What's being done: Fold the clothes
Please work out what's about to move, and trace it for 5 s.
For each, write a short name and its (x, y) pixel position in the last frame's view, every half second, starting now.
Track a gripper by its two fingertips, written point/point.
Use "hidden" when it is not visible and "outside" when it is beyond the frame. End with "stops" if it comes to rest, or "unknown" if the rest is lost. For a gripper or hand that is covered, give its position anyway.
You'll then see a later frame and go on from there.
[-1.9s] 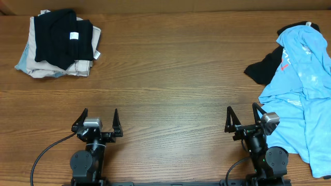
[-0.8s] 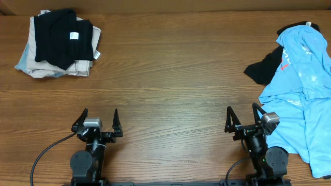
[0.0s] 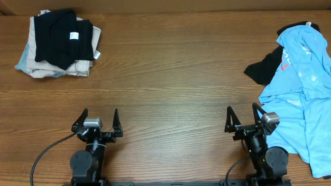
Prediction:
light blue T-shirt: (300, 98) (300, 98) (300, 98) (300, 98) (300, 98) (300, 98) (300, 98) (300, 98) (299, 98) (297, 96) (243, 93)
robot's left gripper: (87, 110)/(115, 109) (88, 110)/(115, 109) (84, 107)/(113, 107) (88, 88)/(117, 89) (94, 64)/(122, 63) (98, 63)/(124, 61) (99, 62)/(124, 60) (99, 62)/(125, 60) (98, 58)/(123, 57) (80, 36)/(106, 34) (31, 43)/(58, 34)
robot's right gripper: (229, 107)/(253, 104) (232, 105)/(257, 101) (239, 103)/(267, 99) (243, 80)/(274, 80) (236, 44)/(266, 47) (297, 61)/(315, 77) (303, 77)/(317, 93) (300, 85)/(308, 94) (303, 92)/(303, 92) (280, 54)/(280, 54) (148, 69)/(150, 68)

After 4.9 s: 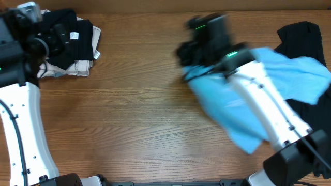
light blue T-shirt: (253, 91) (202, 99) (202, 99) (202, 99) (202, 99) (201, 99) (167, 92) (158, 95) (153, 96) stops
robot's left gripper: (38, 40)/(65, 32) (25, 45)/(53, 37) (96, 31)/(120, 41) (163, 53)/(177, 69) (176, 69)/(185, 87) (162, 69)/(176, 84) (100, 80)/(122, 82) (93, 84)/(114, 81) (153, 50)/(169, 64) (169, 51)/(182, 67) (171, 56)/(183, 72)
robot's right gripper: (170, 56)/(171, 56) (130, 104)/(143, 99) (225, 54)/(247, 65) (244, 56)/(267, 68) (244, 57)/(267, 69) (244, 57)/(267, 69) (239, 62)/(261, 74) (228, 70)/(249, 81) stops

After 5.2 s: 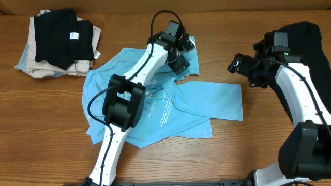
light blue T-shirt: (153, 96) (151, 94) (148, 90) (148, 90) (148, 90) (148, 90) (149, 88) (153, 89) (157, 89) stops
robot's left gripper: (169, 51)/(183, 67) (139, 32)/(158, 40) (100, 12)/(123, 15) (99, 9)/(125, 12) (98, 13)/(125, 16) (98, 13)/(125, 16) (85, 1)/(116, 4) (105, 5)/(131, 10) (122, 16)/(143, 21) (155, 25)/(173, 35) (156, 25)/(174, 34)
robot's right gripper: (228, 69)/(249, 79) (228, 68)/(249, 78) (228, 68)/(249, 78) (223, 92)/(237, 99) (218, 93)/(228, 96) (227, 95)/(227, 95) (241, 85)/(241, 85) (262, 90)/(262, 90) (267, 85)/(267, 85) stops

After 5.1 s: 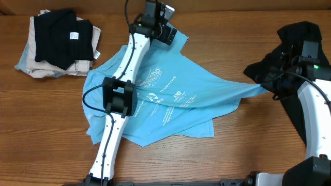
light blue T-shirt: (157, 89) (157, 89) (157, 89) (158, 87) (165, 79) (157, 92) (148, 105) (146, 111) (171, 87) (173, 85) (169, 93)
robot's left gripper: (155, 23)/(173, 33) (152, 28)/(168, 36) (160, 34)/(165, 37) (153, 35)/(153, 35) outside outside outside outside outside (123, 9)/(123, 9) (119, 33)/(119, 33)
robot's right gripper: (267, 85)/(267, 85) (267, 85)/(267, 85) (266, 87)/(267, 87) (267, 85)/(267, 85) (272, 65)/(272, 65) (301, 44)/(302, 44) outside outside (300, 41)/(300, 41) (273, 37)/(273, 37) (262, 59)/(262, 59)

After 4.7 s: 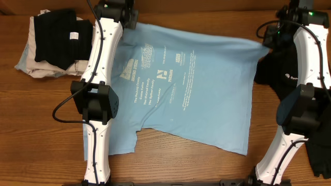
light blue T-shirt: (172, 87) (167, 97) (163, 101) stops
robot's left gripper: (123, 18)/(123, 18) (114, 46)/(114, 46) (103, 56)/(103, 56) (108, 74)/(116, 75) (106, 67)/(123, 69) (109, 49)/(132, 55) (100, 21)/(126, 26) outside/(117, 6) outside (41, 29)/(85, 28) (69, 94)/(102, 87)
robot's right gripper: (267, 45)/(267, 46) (260, 67)/(260, 67) (256, 82)/(257, 82) (248, 91)/(252, 92) (243, 80)/(258, 85) (238, 80)/(249, 84) (239, 79)/(247, 82) (247, 72)/(248, 72) (250, 62)/(262, 67) (268, 86)/(286, 93) (262, 111)/(279, 121)

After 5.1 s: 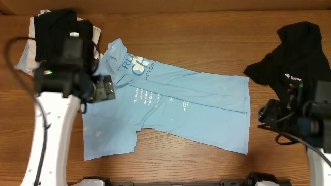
robot's left gripper: (76, 100)/(107, 93) (94, 131)/(120, 125) (97, 143)/(122, 134) (100, 151)/(119, 143) (106, 158)/(115, 152) (106, 152)/(119, 146) (108, 145)/(118, 140) (112, 141)/(112, 141) (106, 110)/(107, 110) (108, 137)/(118, 133) (111, 140)/(117, 137)
robot's right gripper: (259, 113)/(275, 122) (255, 109)/(272, 119) (254, 105)/(270, 114) (252, 105)/(269, 114) (252, 104)/(269, 113) (252, 103)/(269, 112) (252, 102)/(269, 112) (253, 102)/(269, 112) (248, 109)/(262, 117) (246, 105)/(262, 114) (246, 103)/(262, 112)

